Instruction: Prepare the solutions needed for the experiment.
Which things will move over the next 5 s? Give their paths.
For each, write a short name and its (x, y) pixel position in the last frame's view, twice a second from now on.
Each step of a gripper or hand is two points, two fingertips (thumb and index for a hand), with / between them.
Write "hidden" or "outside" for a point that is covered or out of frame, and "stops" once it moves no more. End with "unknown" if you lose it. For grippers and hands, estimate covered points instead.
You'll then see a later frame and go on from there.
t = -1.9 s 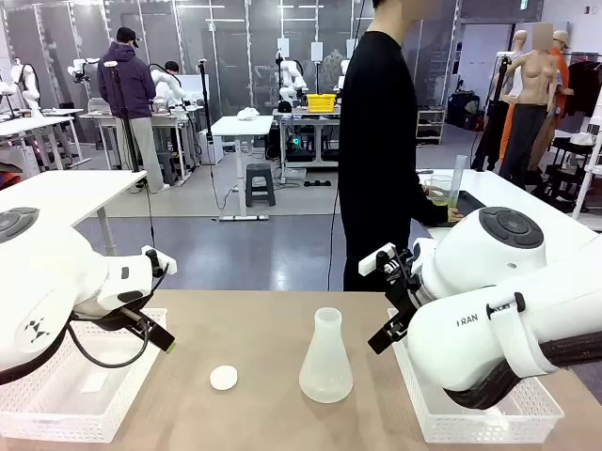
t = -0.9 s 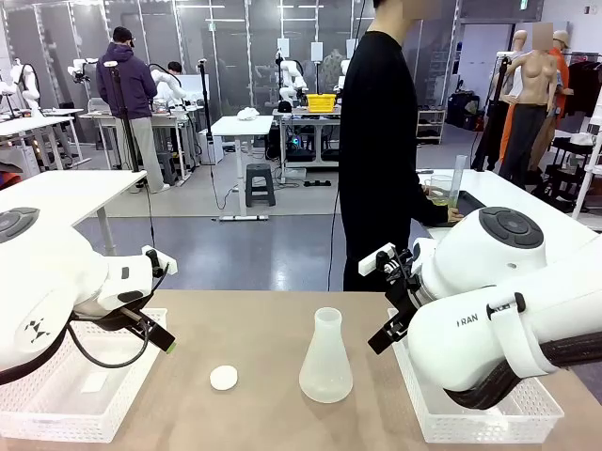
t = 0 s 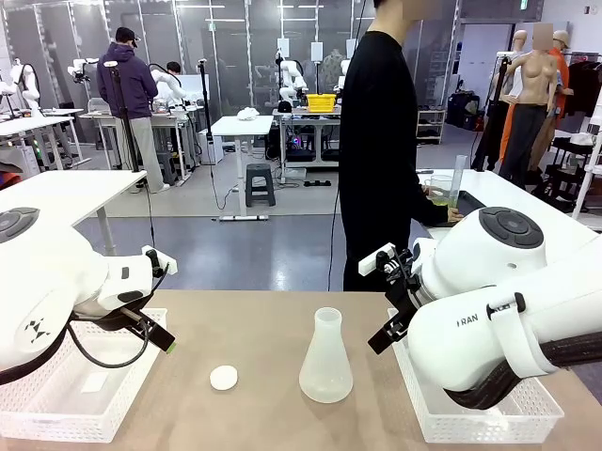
hand on the left: (456, 210)/(464, 216) (456, 210)/(464, 216) (456, 210)/(464, 216) (456, 209)/(463, 215) (456, 209)/(463, 215) (456, 209)/(463, 215) (456, 209)/(463, 215) (456, 209)/(463, 215) (455, 209)/(461, 214) (458, 199)/(462, 204) (458, 196)/(461, 203)
hand on the right: (428, 187)/(429, 193) (428, 187)/(429, 193) (428, 187)/(429, 193) (428, 187)/(429, 193) (428, 187)/(429, 193) (428, 187)/(429, 193) (428, 187)/(429, 193) (428, 187)/(430, 193) (428, 186)/(430, 192) (430, 178)/(431, 184) (431, 173)/(432, 180)
robot's left gripper: (170, 348)/(140, 327) (170, 348)/(140, 327) (170, 347)/(140, 327) (179, 329)/(148, 312) (179, 333)/(147, 316) (189, 300)/(158, 300) (191, 300)/(161, 301) (189, 281)/(170, 300) (191, 262)/(185, 291) (192, 268)/(186, 298) (164, 251)/(175, 290)
robot's right gripper: (407, 323)/(375, 347) (407, 323)/(375, 347) (407, 323)/(375, 347) (410, 305)/(377, 328) (411, 308)/(378, 332) (401, 296)/(365, 306) (404, 305)/(369, 320) (396, 298)/(361, 295) (386, 296)/(359, 275) (383, 296)/(358, 274) (382, 291)/(372, 254)

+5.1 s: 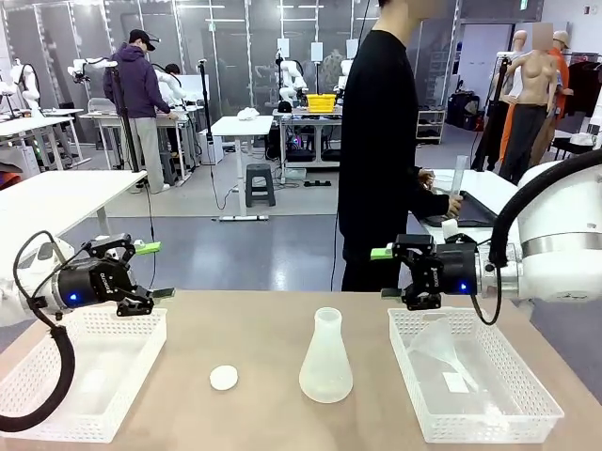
plastic graduated cylinder: (455, 190) (411, 190) (367, 190) (323, 190) (275, 197) (265, 210) (266, 225) (265, 238) (257, 245) (248, 247) (238, 248)
clear measuring beaker with handle: (442, 186) (420, 191) (397, 195) (374, 200) (329, 205) (319, 223) (335, 245) (345, 262) (337, 262) (334, 260) (328, 257)
hand on the left: (458, 196)/(461, 203) (414, 198)/(417, 206) (370, 199)/(372, 209) (326, 201)/(328, 211) (281, 207)/(282, 219) (273, 218)/(271, 233) (275, 235)/(271, 252) (275, 250)/(271, 269) (266, 256)/(265, 276) (258, 259)/(257, 278) (249, 260)/(248, 280)
hand on the right: (432, 173)/(432, 179) (412, 175)/(414, 181) (393, 177)/(397, 182) (373, 179)/(379, 183) (334, 181)/(342, 189) (327, 198)/(334, 208) (344, 218)/(351, 227) (354, 234)/(363, 243) (344, 232)/(354, 240) (341, 229)/(350, 237) (333, 226)/(340, 234)
robot's right gripper: (379, 289)/(373, 250) (369, 295)/(372, 253) (373, 289)/(375, 247) (374, 290)/(376, 249) (381, 296)/(361, 274) (410, 300)/(383, 300) (423, 292)/(403, 306) (439, 262)/(446, 291) (437, 264)/(447, 291) (436, 263)/(446, 290) (428, 291)/(441, 315)

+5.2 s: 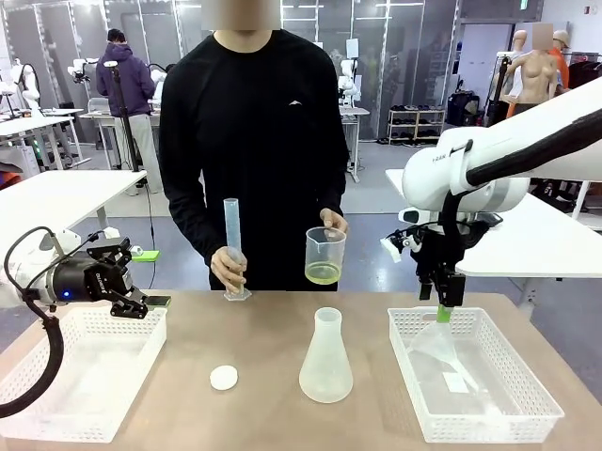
translucent plastic funnel: (442, 350) (442, 350) (442, 350) (442, 350) (442, 350) (442, 346) (440, 328) (446, 288) (452, 261) (454, 249) (447, 241)
plastic graduated cylinder: (234, 249) (237, 248) (239, 247) (241, 247) (243, 248) (249, 249) (254, 249) stops
clear measuring beaker with handle: (325, 256) (321, 260) (317, 265) (313, 269) (313, 270) (318, 267) (321, 264) stops
hand on the left: (245, 261)/(245, 281) (247, 260)/(247, 280) (250, 260)/(249, 280) (252, 260)/(250, 280) (255, 262)/(252, 281) (260, 262)/(259, 281) (264, 261)/(264, 281) stops
hand on the right: (328, 225)/(335, 232) (326, 229)/(335, 238) (324, 234)/(334, 244) (323, 238)/(334, 250) (325, 239)/(334, 251) (329, 236)/(338, 248) (332, 234)/(342, 244) stops
robot's right gripper: (425, 299)/(441, 321) (427, 314)/(447, 331) (430, 322)/(453, 335) (432, 325)/(453, 334) (441, 332)/(449, 335) (447, 334)/(449, 334) (448, 325)/(450, 326) (449, 280)/(449, 281) (463, 244)/(464, 246) stops

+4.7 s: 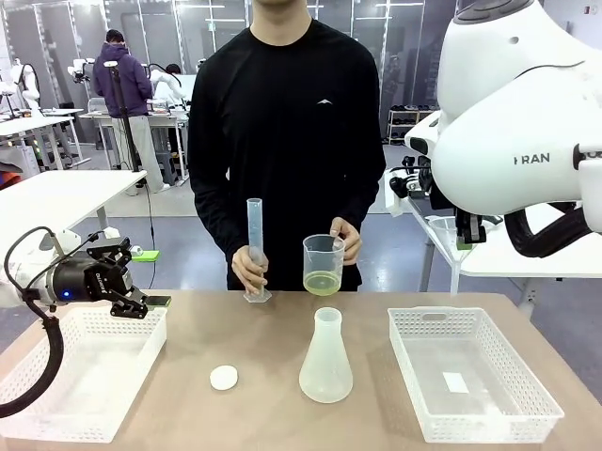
translucent plastic funnel: (454, 244) (442, 239) (415, 231) (365, 219) (333, 213) (330, 218) (327, 231) (325, 249) (323, 267) (324, 280) (322, 293)
robot's right gripper: (463, 244)/(464, 246) (464, 244)/(464, 246) (415, 225)/(415, 227) (351, 207)/(352, 209) (350, 208)/(351, 210) (348, 211)/(349, 213) (342, 236)/(343, 239) (339, 256)/(340, 259) (336, 271)/(337, 273) (337, 282)/(338, 284) (335, 296)/(335, 299)

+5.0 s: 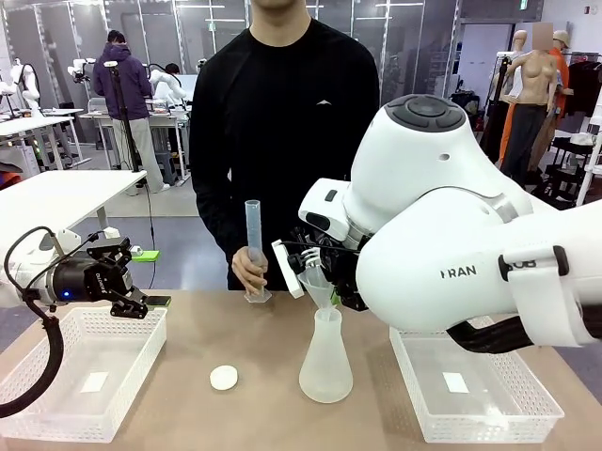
translucent plastic funnel: (322, 293) (323, 300) (325, 307) (326, 310) (328, 309) stops
plastic graduated cylinder: (255, 251) (255, 251) (256, 252) (255, 252) (254, 253) (255, 252) (254, 252) (251, 248) (249, 245) (254, 239) (265, 236)
hand on the left: (265, 262)/(266, 283) (266, 263)/(267, 283) (266, 263)/(267, 283) (266, 263)/(267, 283) (265, 263)/(266, 284) (266, 263)/(267, 283) (266, 263)/(268, 283) (257, 254)/(260, 277) (247, 246)/(251, 271) (246, 236)/(250, 261) (253, 228)/(256, 253)
robot's right gripper: (335, 296)/(335, 299) (336, 307)/(336, 309) (335, 308)/(338, 316) (332, 296)/(343, 328) (332, 290)/(347, 332) (331, 287)/(348, 334) (331, 287)/(348, 334) (333, 253)/(347, 304) (394, 251)/(387, 295) (430, 244)/(410, 273) (429, 259)/(409, 282)

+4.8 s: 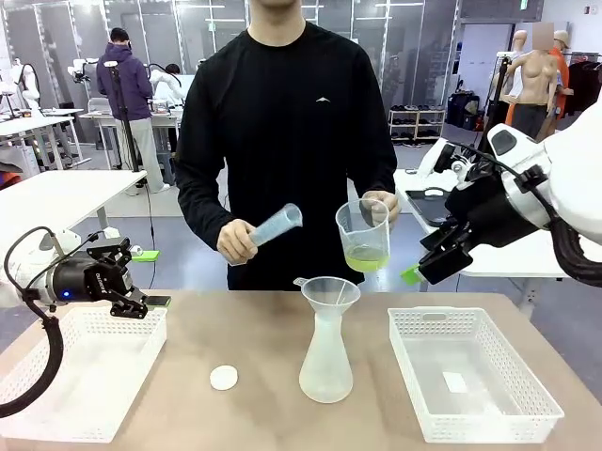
plastic graduated cylinder: (264, 233) (267, 239) (269, 246) (270, 247) (269, 245) (270, 243) (273, 241) (275, 241) (274, 239) (251, 243) (245, 238)
clear measuring beaker with handle: (364, 235) (364, 242) (364, 248) (365, 252) (367, 253) (368, 253) (367, 252) (368, 252) (359, 237) (342, 262) (348, 257)
hand on the left: (252, 228)/(256, 252) (255, 229)/(255, 254) (258, 229)/(255, 256) (260, 228)/(254, 256) (260, 225)/(253, 252) (260, 222)/(253, 249) (264, 219)/(255, 246) (265, 220)/(257, 247) (263, 227)/(262, 252) (258, 249)/(261, 272) (252, 245)/(253, 264)
hand on the right: (366, 200)/(375, 208) (360, 208)/(372, 214) (355, 217)/(368, 221) (350, 221)/(363, 225) (345, 224)/(357, 227) (339, 225)/(350, 228) (332, 225)/(342, 227) (333, 225)/(342, 226) (360, 197)/(371, 208) (353, 232)/(360, 241) (348, 227)/(357, 235)
robot's right gripper: (424, 246)/(405, 276) (458, 287)/(439, 285) (465, 295)/(466, 257) (454, 298)/(468, 257) stops

